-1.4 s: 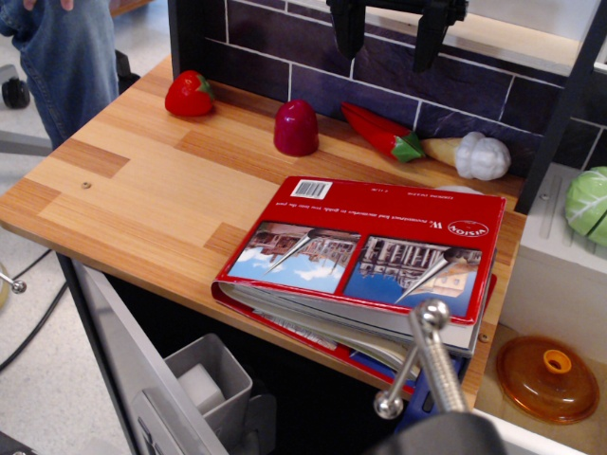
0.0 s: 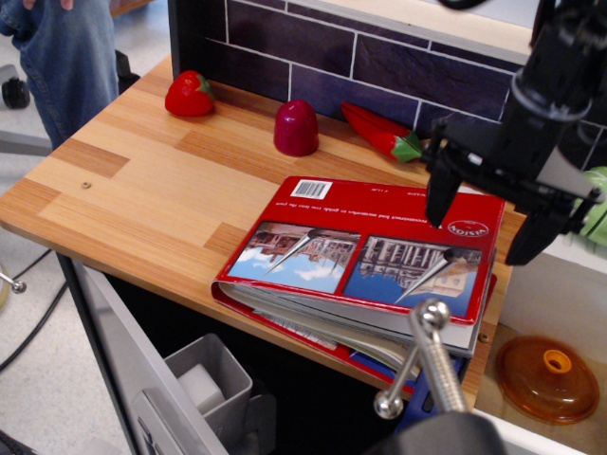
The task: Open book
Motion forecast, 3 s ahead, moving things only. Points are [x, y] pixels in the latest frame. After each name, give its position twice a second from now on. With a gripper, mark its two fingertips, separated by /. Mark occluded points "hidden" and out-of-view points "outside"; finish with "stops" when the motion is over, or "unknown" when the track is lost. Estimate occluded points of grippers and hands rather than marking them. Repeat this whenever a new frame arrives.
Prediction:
red spiral-bound book: [360, 272] [359, 276] [358, 278] [354, 270] [347, 256] [299, 232] [270, 218]
black robot gripper: [434, 226]/[513, 264] [429, 251]/[501, 291] [427, 262]/[493, 303] [398, 210]/[465, 257] [346, 131]/[419, 185] [177, 63]/[250, 114] [76, 22]/[148, 71]

